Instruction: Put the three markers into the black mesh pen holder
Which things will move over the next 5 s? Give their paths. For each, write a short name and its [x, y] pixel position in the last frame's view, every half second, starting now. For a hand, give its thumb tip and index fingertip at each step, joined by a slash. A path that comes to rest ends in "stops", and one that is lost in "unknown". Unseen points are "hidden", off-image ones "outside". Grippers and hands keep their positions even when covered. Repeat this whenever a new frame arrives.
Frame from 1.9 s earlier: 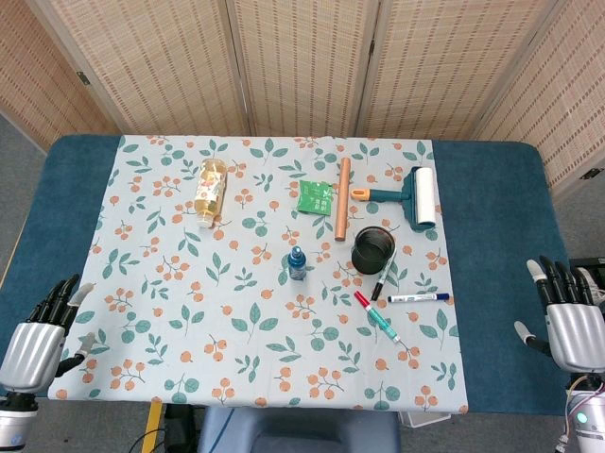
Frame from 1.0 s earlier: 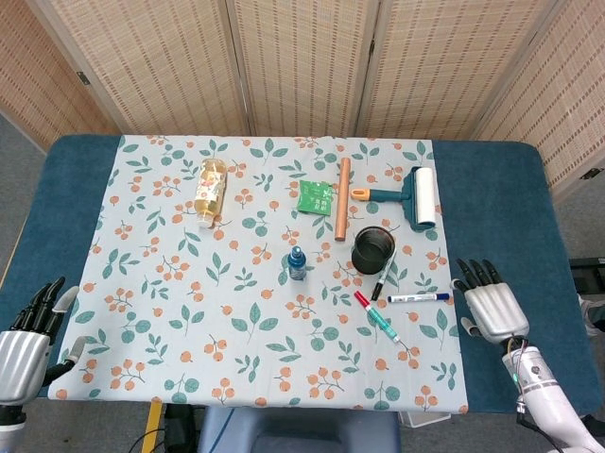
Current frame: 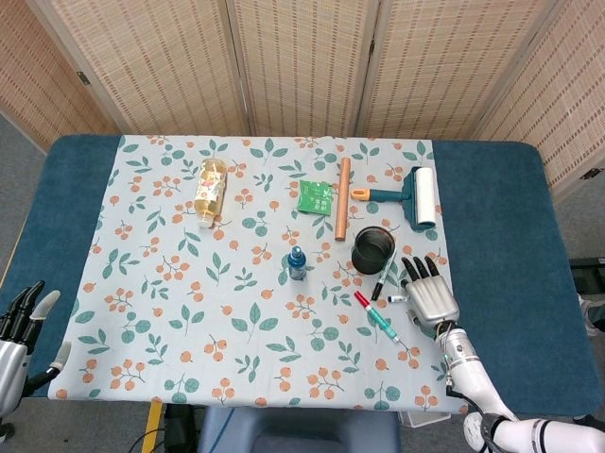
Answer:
white marker with blue cap: [419, 297] [419, 298] [426, 293] [417, 282] [393, 257] [386, 254] [380, 252] stops
right robot hand: [410, 312]/[404, 283] [408, 308]/[403, 282] [415, 300]/[409, 278] [413, 287]/[414, 272] [389, 257]/[393, 246] [381, 256]/[389, 215] [383, 260]/[389, 198] [413, 300]/[412, 248] [409, 327]/[405, 286] [392, 339]/[386, 304] [386, 344]/[380, 311]

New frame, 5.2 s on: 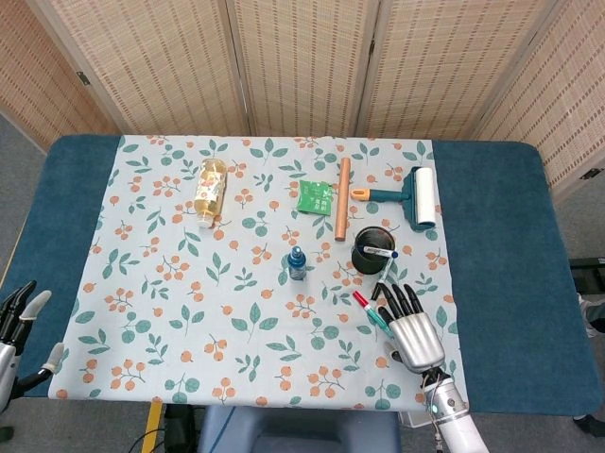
left robot hand: [60, 344]/[49, 293] [58, 344]/[44, 293] [54, 345]/[40, 293] [53, 345]/[38, 293] [51, 344]/[36, 293] [48, 345]/[32, 293] [45, 346]/[27, 294] [47, 346]/[29, 294] [45, 345]/[27, 292] stops
right robot hand: [387, 344]/[380, 312] [386, 343]/[379, 311] [403, 337]/[399, 304] [410, 337]/[409, 305] [399, 345]/[400, 317] [402, 338]/[405, 313] [406, 323]/[411, 300] [401, 323]/[404, 299] [384, 321]/[385, 297] [372, 316]/[373, 295] [371, 314]/[372, 295]

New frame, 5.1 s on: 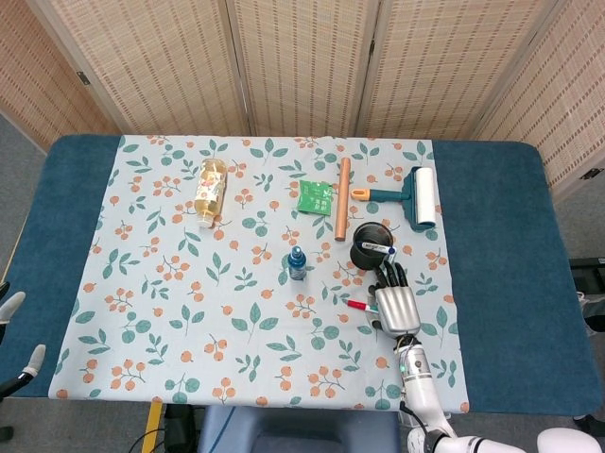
green marker with red cap: [377, 309] [385, 305] [385, 285] [370, 253] [360, 236] [365, 236] [368, 242] stops
left robot hand: [42, 346]/[24, 293] [43, 345]/[26, 293] [47, 344]/[32, 292] [43, 344]/[26, 291] [36, 342]/[18, 289] [36, 340]/[18, 287] [40, 338]/[22, 285] [51, 339]/[36, 287] [52, 340]/[39, 288] [49, 341]/[34, 288] [45, 341]/[29, 289]
right robot hand: [371, 314]/[372, 295] [377, 309]/[380, 294] [376, 289]/[382, 278] [361, 257]/[369, 248] [350, 237]/[357, 229] [355, 237]/[370, 210] [379, 253]/[400, 197] [422, 277]/[423, 231] [427, 297]/[416, 263] [416, 306]/[403, 277] [402, 308]/[388, 281]

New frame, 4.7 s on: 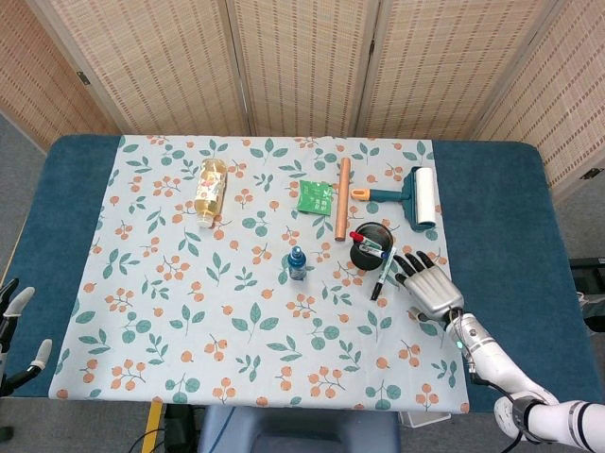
white marker with blue cap: [372, 251] [372, 251] [368, 247] [365, 243] stops
white marker with black cap: [384, 274] [384, 274] [384, 274] [384, 274] [385, 275] [389, 277] [399, 282] [400, 278] [380, 254] [364, 239] [359, 240]
left robot hand: [48, 341]/[33, 289] [43, 342]/[26, 289] [42, 342]/[25, 289] [42, 342]/[25, 289] [41, 342]/[24, 289] [39, 342]/[21, 289] [36, 342]/[17, 289] [37, 341]/[18, 288] [38, 340]/[19, 287] [33, 339]/[13, 286] [31, 338]/[9, 286]
right robot hand: [410, 310]/[398, 281] [396, 308]/[382, 281] [389, 302]/[374, 278] [385, 297]/[373, 276] [387, 296]/[375, 277] [390, 296]/[378, 277] [393, 294]/[381, 279] [392, 290]/[385, 274] [376, 268]/[376, 250] [358, 247]/[366, 226] [359, 243]/[372, 202]

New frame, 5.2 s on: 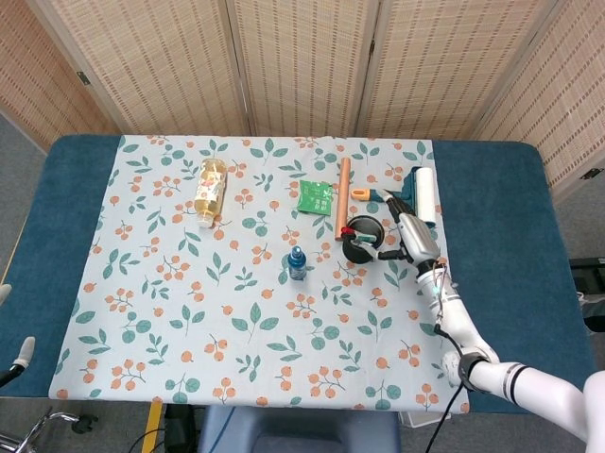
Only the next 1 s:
left robot hand: [31, 338]/[9, 286] [48, 336]/[33, 284] [63, 333]/[54, 282]
right robot hand: [362, 244]/[378, 191] [449, 267]/[458, 198] [524, 323]/[540, 264]

